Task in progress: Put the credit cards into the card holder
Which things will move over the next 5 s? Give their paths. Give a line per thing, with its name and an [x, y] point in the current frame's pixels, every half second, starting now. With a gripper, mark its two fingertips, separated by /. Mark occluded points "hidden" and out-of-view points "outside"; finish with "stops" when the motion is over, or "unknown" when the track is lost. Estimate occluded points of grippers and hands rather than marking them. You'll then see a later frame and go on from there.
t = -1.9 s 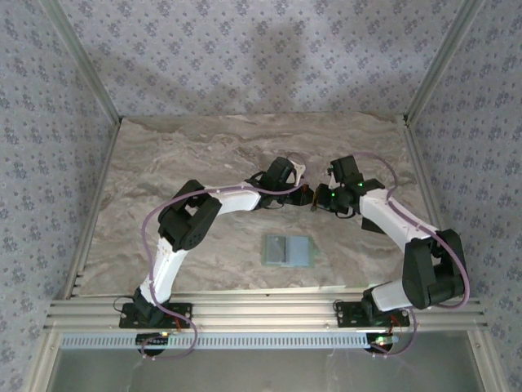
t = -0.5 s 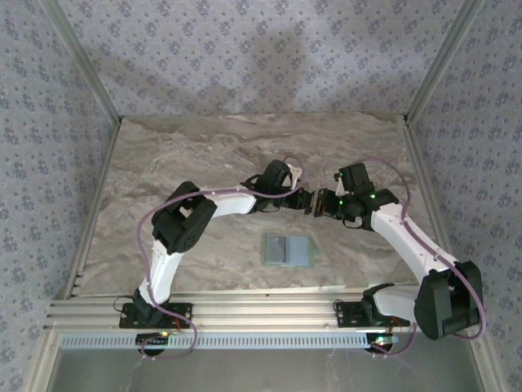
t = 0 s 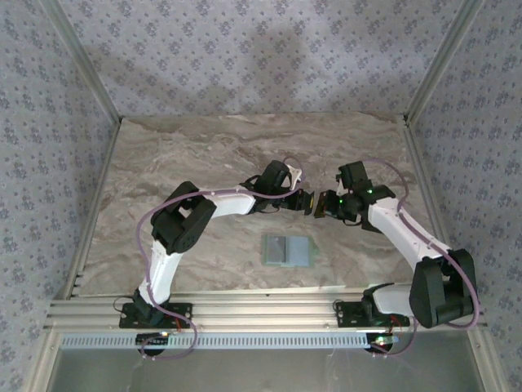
black credit card: hidden hidden hidden hidden hidden hidden hidden hidden [337, 204] [341, 205] [323, 221]
robot's left gripper: [310, 203]/[312, 203] [310, 201]/[312, 201] [314, 199]/[314, 199] [322, 201]/[322, 201] [325, 207]/[325, 207] [329, 209]/[329, 209] [331, 209]/[331, 209] [331, 208]/[331, 208] [331, 208]/[331, 208] [329, 209]/[329, 209] [310, 200]/[317, 203]
robot's right gripper: [325, 210]/[326, 210] [325, 206]/[326, 207] [326, 206]/[326, 207] [327, 207]/[327, 207] [331, 208]/[331, 208] [332, 208]/[333, 208] [331, 204]/[334, 205] [335, 204]/[336, 205] [339, 207]/[339, 208] [342, 211]/[343, 211] [332, 218]/[332, 218]

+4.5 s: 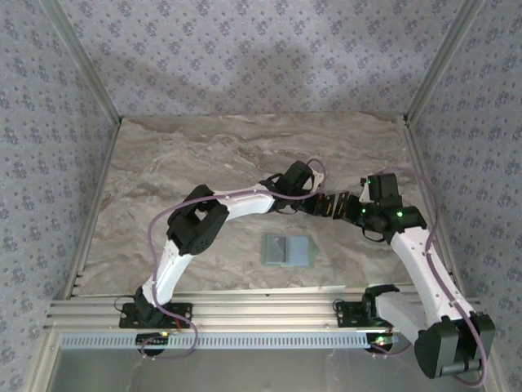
black credit card: [341, 205] [322, 222] [303, 239] [293, 248] [293, 252] [293, 254] [291, 253] [291, 246] [292, 241] [294, 251] [296, 258]
robot's left gripper: [328, 209]/[329, 209] [308, 200]/[315, 204] [268, 228]/[278, 232] [265, 235]/[270, 237] [266, 235]/[271, 236] [267, 234]/[271, 236] [268, 235]/[272, 236] [268, 235]/[271, 236] [263, 241]/[267, 242] stops
robot's right gripper: [342, 211]/[343, 211] [329, 219]/[330, 219] [301, 240]/[302, 240] [299, 252]/[299, 252] [298, 255]/[298, 256] [299, 258]/[300, 258] [297, 257]/[298, 258] [297, 252]/[298, 252] [297, 243]/[297, 243] [301, 254]/[301, 254] [302, 261]/[302, 262]

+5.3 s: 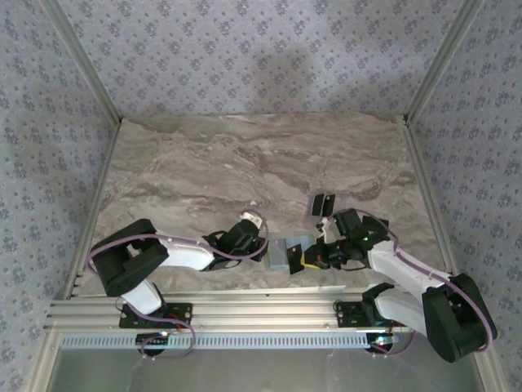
black credit card: [295, 259] [292, 257] [294, 259] [296, 261] [296, 262] [295, 262] [292, 257] [289, 251] [290, 249] [290, 247] [285, 249]
robot's right gripper: [301, 262]/[302, 262] [298, 261]/[299, 261] [300, 258]/[301, 259] [303, 265]/[303, 265] [305, 267]/[305, 268] [303, 268]/[303, 268] [299, 260]/[299, 260] [295, 254]/[296, 254] [298, 252]/[299, 252] [297, 252]/[298, 252] [292, 253]/[292, 253]

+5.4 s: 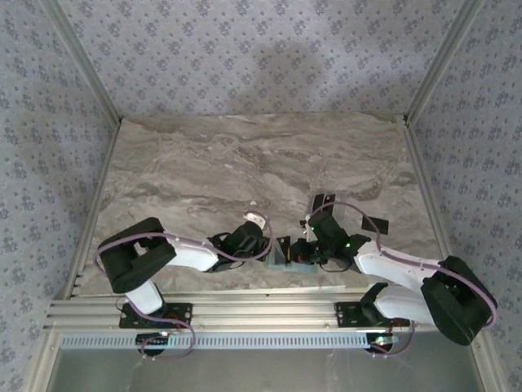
robot's left gripper: [266, 242]/[270, 243] [266, 243]/[269, 244] [266, 243]/[269, 244] [266, 243]/[269, 244] [266, 242]/[270, 243] [266, 242]/[270, 243] [266, 242]/[270, 243] [266, 243]/[270, 244] [267, 242]/[270, 243] [266, 242]/[270, 243] [250, 250]/[259, 251]
robot's right gripper: [289, 255]/[289, 255] [284, 260]/[284, 260] [282, 260]/[284, 261] [273, 260]/[288, 259] [289, 253]/[300, 251] [298, 252]/[312, 250] [302, 249]/[306, 248] [302, 247]/[302, 247] [279, 243]/[286, 242] [268, 241]/[281, 239] [283, 243]/[290, 242]

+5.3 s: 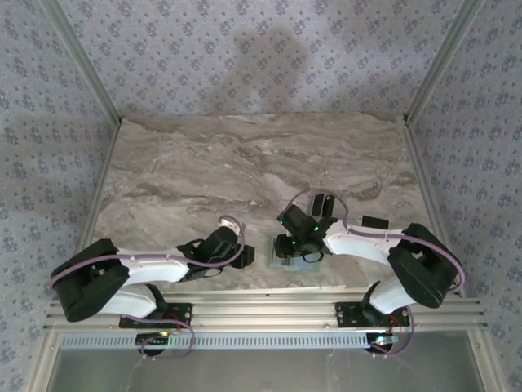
black credit card: [328, 205] [328, 205] [328, 205] [326, 204] [325, 203] [323, 200] [318, 209] [309, 231] [300, 253] [294, 257] [290, 252]
robot's left gripper: [242, 250]/[252, 251] [242, 241]/[254, 244] [255, 237]/[264, 240] [258, 237]/[267, 240] [260, 236]/[268, 239] [260, 236]/[268, 239] [253, 240]/[263, 244] [264, 247]/[271, 251] stops
robot's right gripper: [279, 250]/[287, 249] [312, 206]/[325, 208] [327, 209]/[339, 211] [328, 208]/[334, 210] [331, 205]/[333, 205] [330, 202]/[331, 202] [322, 211]/[323, 211] [303, 247]/[304, 247] [304, 258]/[304, 258] [301, 259]/[302, 260] [297, 254]/[297, 254]

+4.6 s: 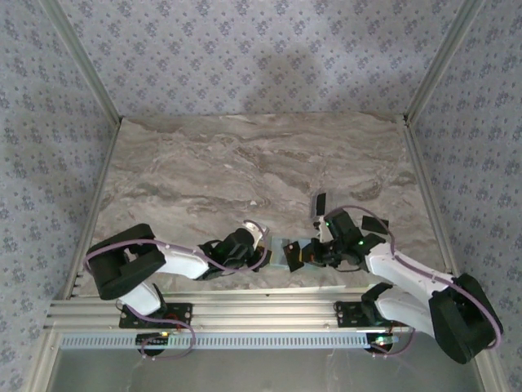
black credit card: [294, 256] [290, 251] [283, 248] stops
robot's right gripper: [300, 259]/[301, 259] [296, 253]/[296, 254] [289, 251]/[290, 251] [287, 251]/[287, 251] [284, 252]/[288, 252] [281, 252]/[299, 254] [303, 241]/[324, 240] [324, 249]/[333, 249] [321, 239]/[328, 240] [324, 241]/[325, 241] [281, 234]/[281, 233]

